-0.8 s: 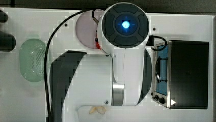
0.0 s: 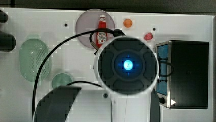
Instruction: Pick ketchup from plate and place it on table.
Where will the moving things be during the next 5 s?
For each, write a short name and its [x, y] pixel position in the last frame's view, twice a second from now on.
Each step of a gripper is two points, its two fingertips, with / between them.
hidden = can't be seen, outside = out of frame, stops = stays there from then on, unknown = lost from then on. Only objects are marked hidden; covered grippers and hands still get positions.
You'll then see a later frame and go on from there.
red ketchup bottle: [102, 33] hidden hidden hidden hidden hidden hidden [100, 31] [101, 28] [103, 23] [114, 42]
gripper: [123, 77]/[105, 59] [121, 64]/[103, 52] [115, 55]/[99, 47] [111, 47]/[95, 43] [111, 40]/[96, 38] [110, 40]/[96, 39] [109, 42]/[96, 41] [107, 40]/[97, 39] [107, 42]/[97, 41] [111, 38]/[97, 37] [122, 55]/[107, 51]

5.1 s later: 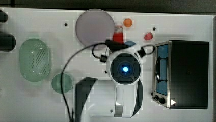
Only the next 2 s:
red ketchup bottle: [117, 48] [115, 66] [114, 69] [114, 70] hidden
gripper: [123, 64]/[110, 60] [121, 79]/[111, 75] [120, 78]/[108, 72] [120, 74]/[107, 67] [120, 63]/[104, 50]

